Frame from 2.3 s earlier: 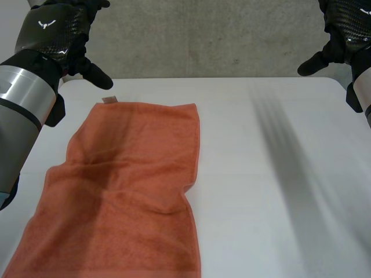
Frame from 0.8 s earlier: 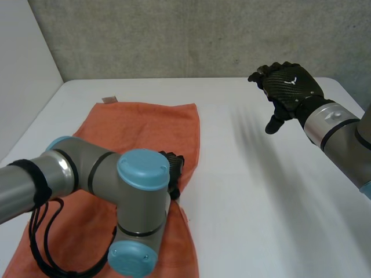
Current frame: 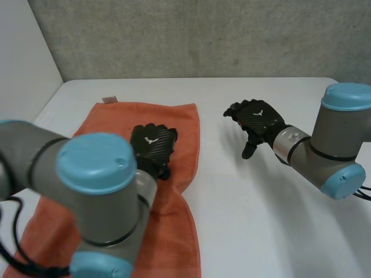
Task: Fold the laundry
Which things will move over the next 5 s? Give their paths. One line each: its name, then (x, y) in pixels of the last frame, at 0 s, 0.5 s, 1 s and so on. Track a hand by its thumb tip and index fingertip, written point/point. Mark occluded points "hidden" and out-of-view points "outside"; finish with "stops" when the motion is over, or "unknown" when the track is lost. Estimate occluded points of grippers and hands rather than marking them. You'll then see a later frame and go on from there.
orange towel: (119, 200) (117, 200) (116, 199) (120, 196) (119, 196) (116, 196) (149, 196) (174, 123) (190, 66) (200, 142) (203, 137)
left robot hand: (166, 176)/(174, 137) (165, 188)/(171, 155) (163, 199)/(168, 170) (159, 208)/(170, 173) (144, 205)/(155, 170) (141, 204)/(150, 173) (141, 187)/(149, 161) (131, 109)/(135, 92) (124, 72)/(128, 59) (139, 172)/(146, 150) (134, 166)/(137, 144)
right robot hand: (246, 156)/(225, 114) (248, 158)/(228, 116) (245, 159)/(224, 116) (217, 153)/(190, 112) (187, 189)/(158, 152) (187, 142)/(177, 127) (232, 165)/(216, 148) (260, 178)/(239, 160) outside (269, 152)/(258, 135) (284, 138)/(276, 124)

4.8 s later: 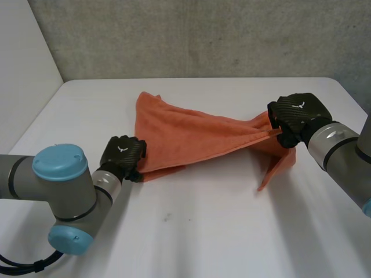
orange towel: (200, 139) (208, 134) (198, 149) (197, 153) (195, 154) (193, 155) (197, 155) (213, 134) (228, 39) (211, 120) (210, 137)
left robot hand: (139, 178)/(143, 153) (125, 149)/(129, 129) (122, 168)/(127, 145) (123, 197)/(127, 172) (115, 216)/(123, 178) (105, 213)/(107, 183) (98, 200)/(102, 180) (90, 196)/(95, 174) outside (90, 147)/(94, 125) (89, 146)/(92, 123)
right robot hand: (281, 138)/(274, 125) (288, 137)/(281, 123) (297, 141)/(289, 125) (294, 146)/(286, 132) (295, 147)/(287, 133) (301, 145)/(293, 131) (304, 154)/(294, 140) (317, 190)/(301, 175) outside (286, 173)/(273, 140) (292, 176)/(285, 146)

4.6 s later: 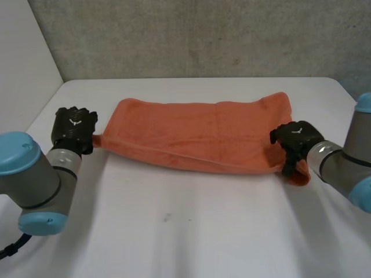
orange towel: (208, 136) (210, 137) (212, 138) (212, 138) (210, 129) (210, 131) (210, 155) (208, 156) (206, 157) (205, 133) (197, 84)
left robot hand: (90, 147)/(94, 125) (88, 145)/(92, 123) (88, 145)/(91, 122) (88, 146)/(91, 123) (76, 133)/(79, 109) (69, 125)/(74, 103) (81, 151)/(91, 131) (74, 170)/(85, 149) (67, 190)/(79, 166) (77, 136)/(87, 114) (81, 95)/(86, 72)
right robot hand: (286, 173)/(273, 140) (293, 177)/(289, 148) (298, 180)/(298, 154) (298, 181)/(298, 160) (322, 150)/(320, 136) (346, 119)/(338, 102) (335, 143)/(321, 126) (339, 161)/(323, 144) (344, 179)/(325, 163) (337, 121)/(323, 103) (318, 82)/(310, 60)

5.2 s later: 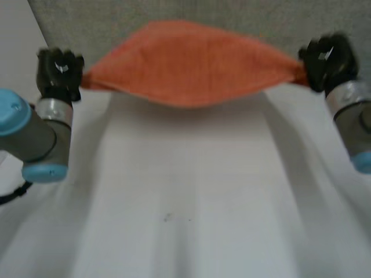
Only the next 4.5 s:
orange towel: (192, 65) (199, 117) (199, 127) (207, 159) (211, 154) (209, 148) (209, 148) (209, 148) (268, 158) (217, 155)
left robot hand: (78, 94)/(81, 69) (79, 130)/(84, 107) (79, 147)/(85, 123) (71, 180)/(84, 154) (100, 140)/(108, 118) (108, 133)/(119, 95) (111, 149)/(121, 100) (109, 154)/(119, 103) (107, 155)/(117, 104) (107, 156)/(117, 105)
right robot hand: (312, 84)/(303, 60) (305, 152)/(301, 135) (319, 153)/(316, 141) (355, 176)/(339, 160) (317, 140)/(305, 119) (309, 136)/(301, 105) (321, 164)/(312, 131) (323, 162)/(318, 144) outside (194, 156)/(174, 133)

